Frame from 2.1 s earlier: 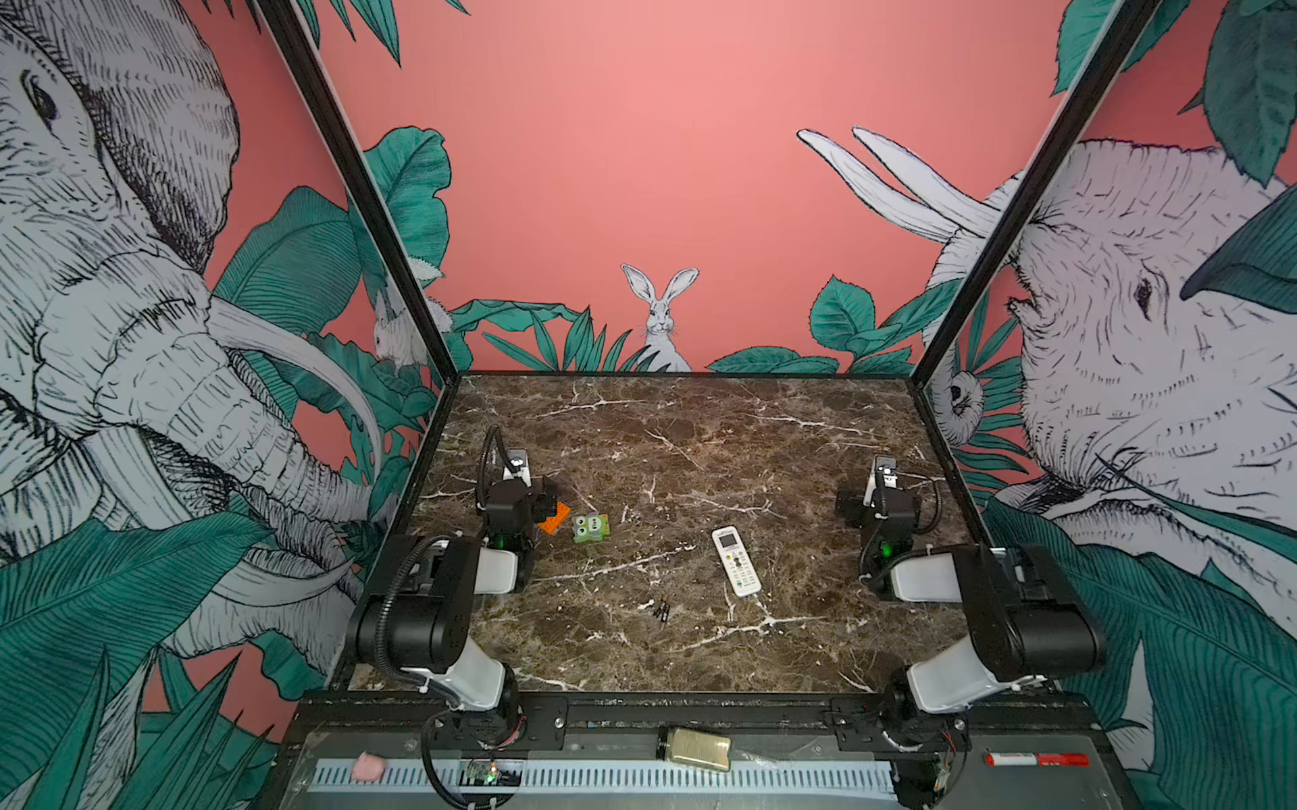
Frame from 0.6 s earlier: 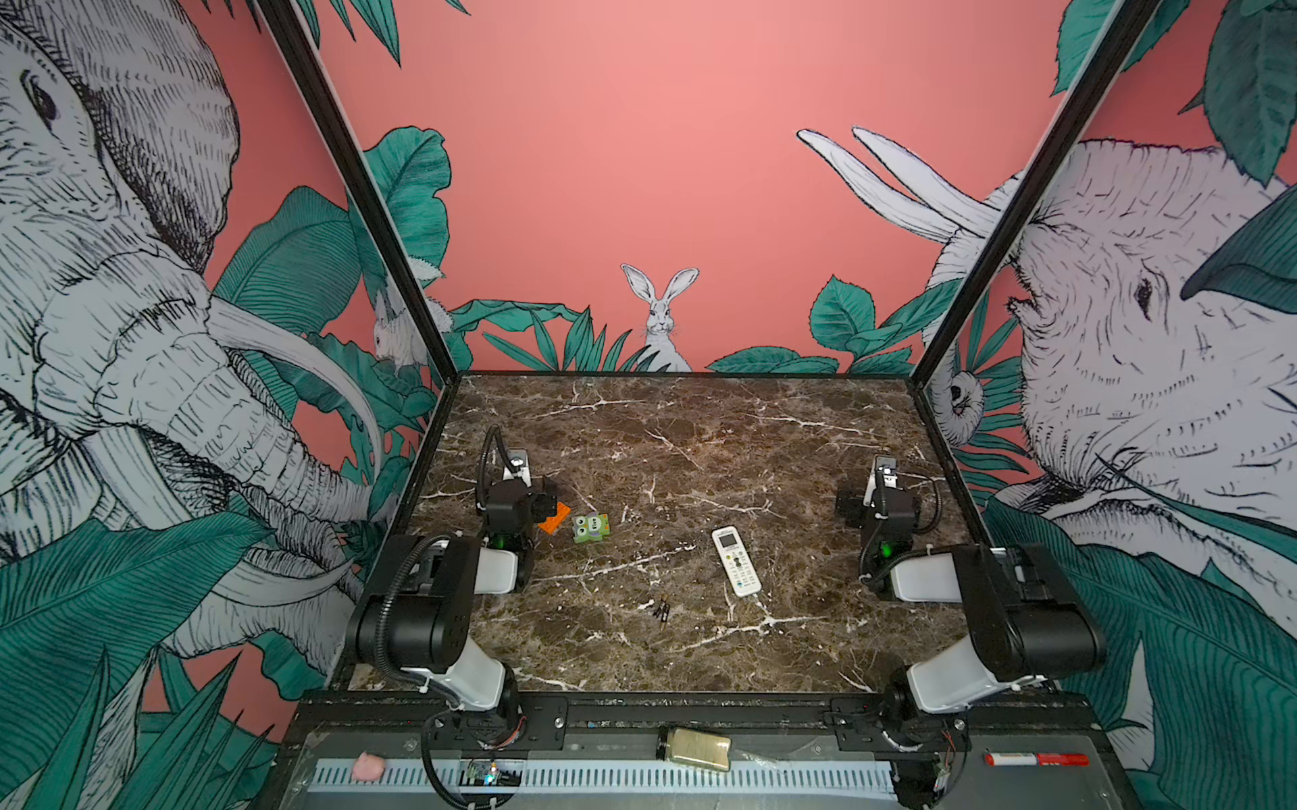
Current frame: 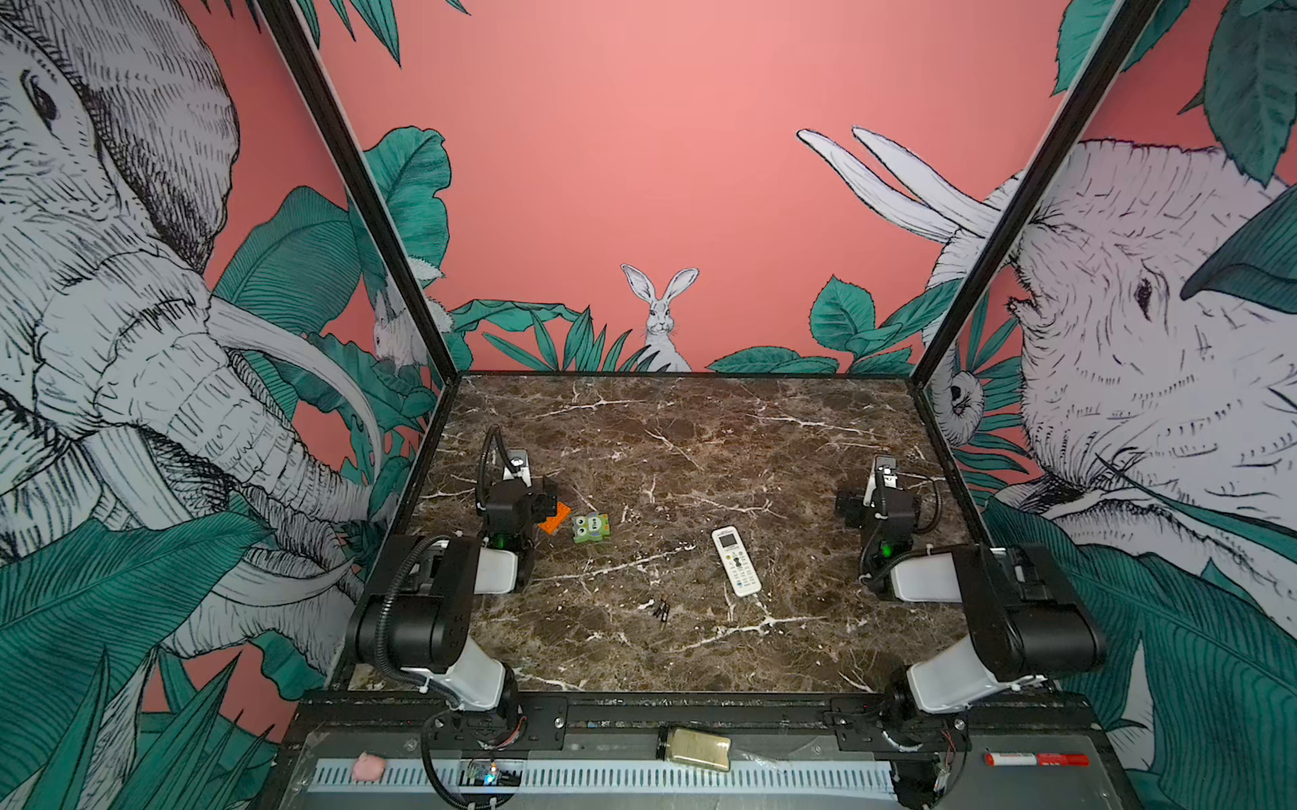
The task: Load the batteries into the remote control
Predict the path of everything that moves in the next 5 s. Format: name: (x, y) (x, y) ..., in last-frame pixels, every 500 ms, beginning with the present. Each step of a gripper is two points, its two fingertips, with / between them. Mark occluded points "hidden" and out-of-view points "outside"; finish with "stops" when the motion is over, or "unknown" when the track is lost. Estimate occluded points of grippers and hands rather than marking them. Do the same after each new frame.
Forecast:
left gripper: (555, 498)/(555, 486) (553, 486)/(551, 472) (549, 464)/(545, 450) (593, 438)/(591, 425) (639, 461)/(639, 451) (648, 476)/(648, 468) (647, 485)/(647, 478) (647, 491)/(647, 485) stops
right gripper: (837, 508)/(839, 496) (841, 508)/(843, 496) (831, 460)/(835, 446) (774, 489)/(773, 472) (744, 524)/(739, 506) (730, 556)/(725, 542) (730, 574)/(740, 562) (730, 585)/(750, 574) stops

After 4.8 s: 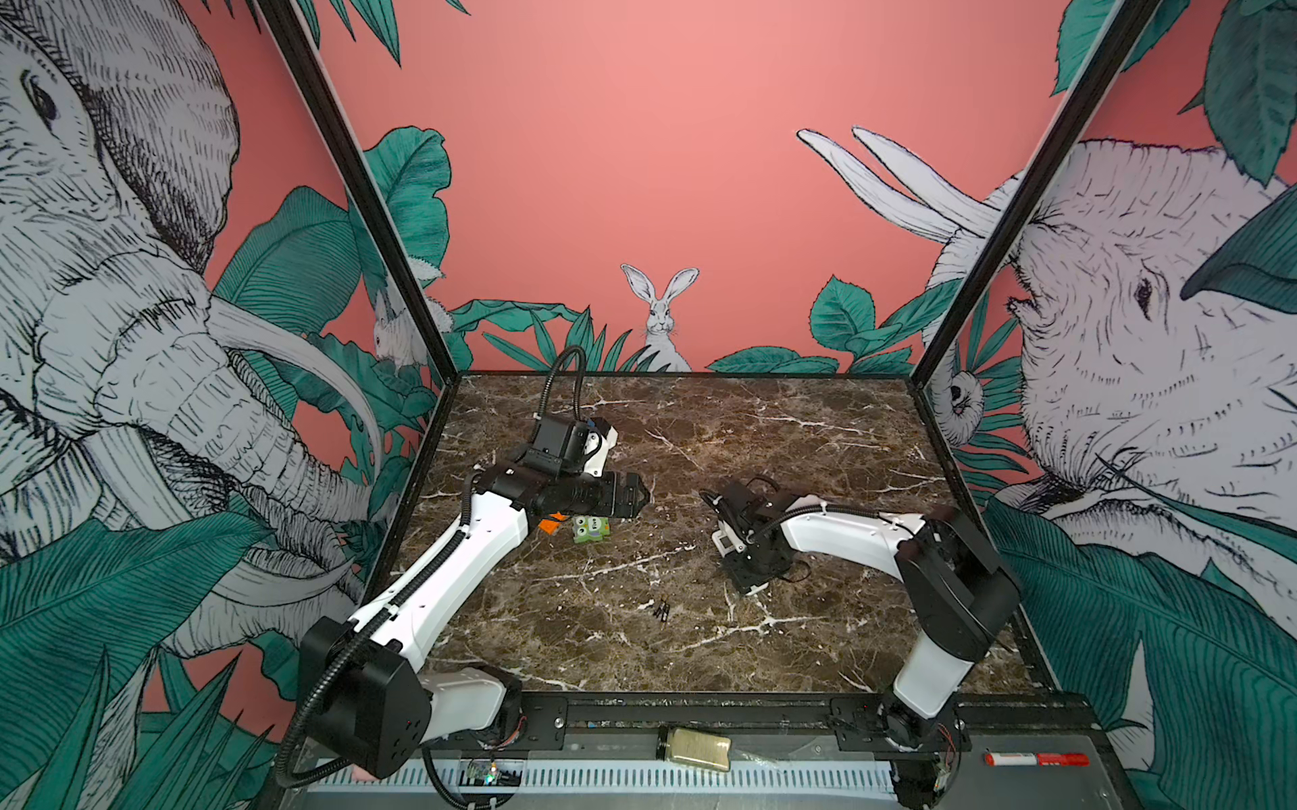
white remote control: (738, 563) (736, 560) (725, 543) (704, 516) (684, 492) (675, 479) (672, 471) (671, 467) (668, 465) (657, 470) (641, 486)
left gripper: (651, 500)/(651, 492) (652, 493)/(652, 485) (656, 488)/(656, 478) (666, 479)/(665, 467) (679, 468)/(676, 453) (685, 459)/(680, 444) (685, 451)/(679, 439) (684, 444)/(679, 436) (681, 440)/(678, 435) (668, 446)/(666, 439) (647, 464)/(644, 456)
right gripper: (736, 587)/(754, 579) (736, 586)/(752, 578) (726, 572)/(740, 563) (704, 547)/(715, 537) (680, 523)/(686, 513) (669, 508)/(674, 499) stops

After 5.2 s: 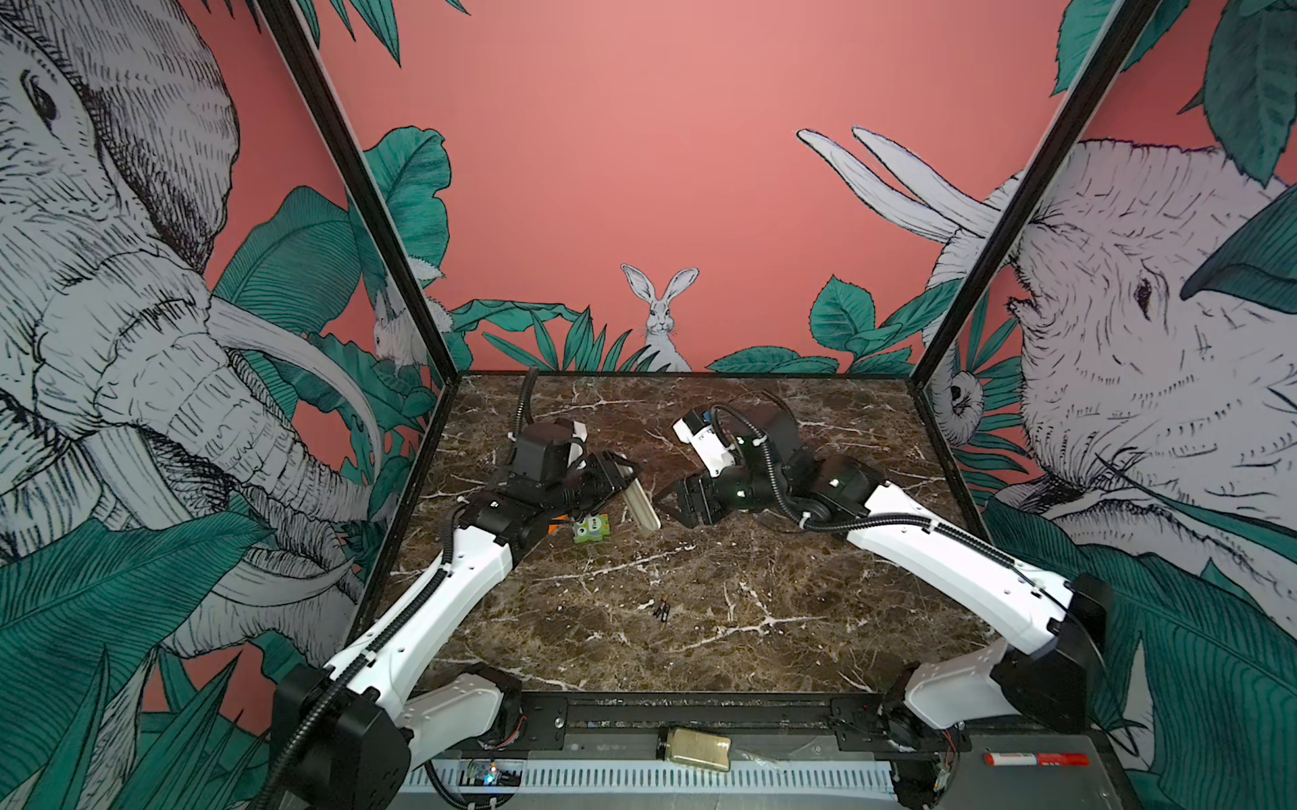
white remote control: (634, 494) (638, 501) (638, 501) (638, 500) (638, 500) (643, 500) (659, 494) (677, 482) (675, 462) stops
left gripper: (638, 474)/(634, 466) (642, 477)/(638, 469) (641, 478)/(637, 470) (640, 480)/(635, 472) (638, 482)/(634, 474) (641, 482)/(636, 471) (648, 474)/(642, 462) (660, 459)/(654, 447) (676, 434)/(670, 424) (679, 427)/(674, 418) (679, 424)/(674, 418)
right gripper: (659, 506)/(663, 494) (645, 516)/(649, 504) (634, 520)/(642, 509) (634, 521)/(643, 511) (636, 522)/(646, 512) (640, 521)/(650, 512) (653, 515)/(662, 507) (668, 504)/(676, 496) (664, 484)/(670, 478) stops

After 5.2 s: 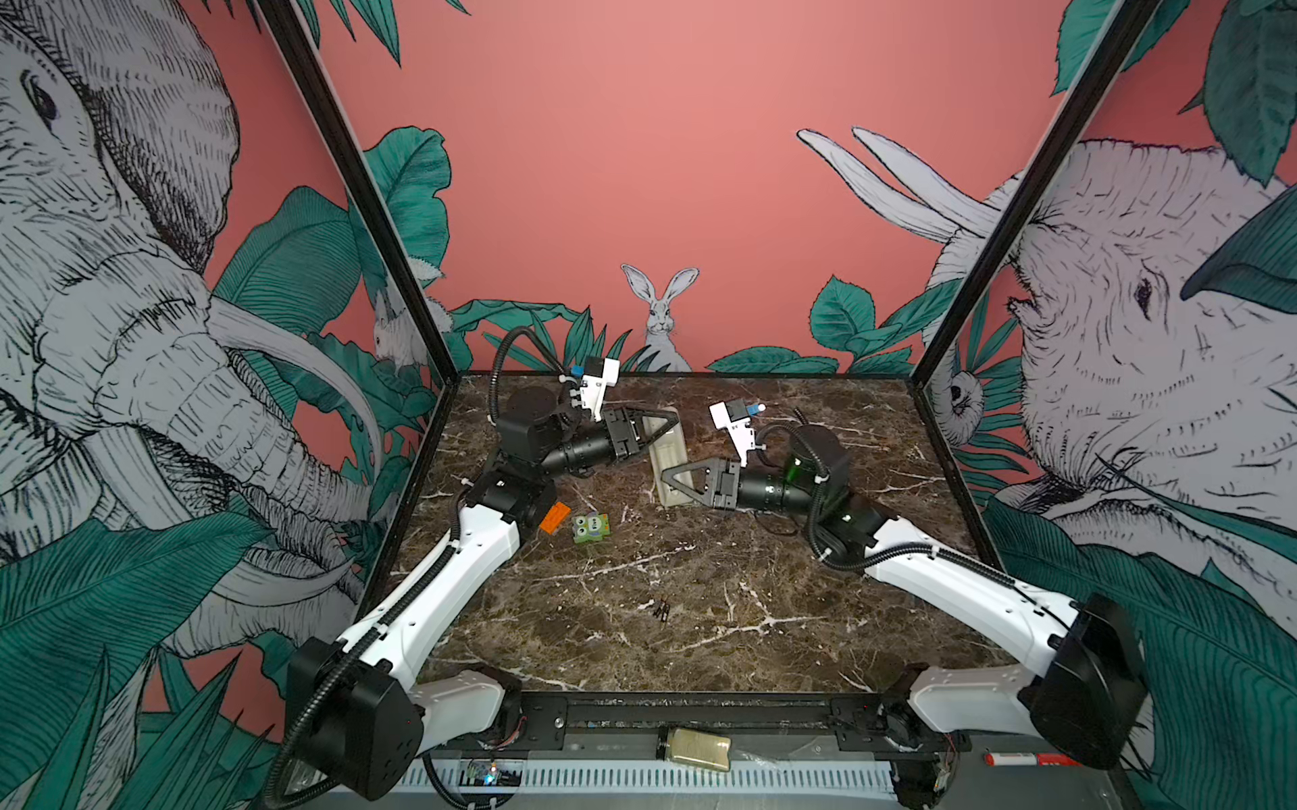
white remote control: (669, 458) (670, 459) (673, 466) (674, 491) (674, 517) (675, 530) stops
left gripper: (679, 423)/(675, 417) (680, 425)/(676, 418) (681, 431)/(677, 423) (684, 455)/(680, 448) (685, 480)/(681, 474) (687, 492)/(683, 486) stops
right gripper: (661, 478)/(665, 472) (659, 480)/(664, 473) (663, 486)/(668, 479) (695, 502)/(701, 491) (700, 524)/(706, 514) (687, 542)/(692, 534) (680, 554)/(684, 548) stops

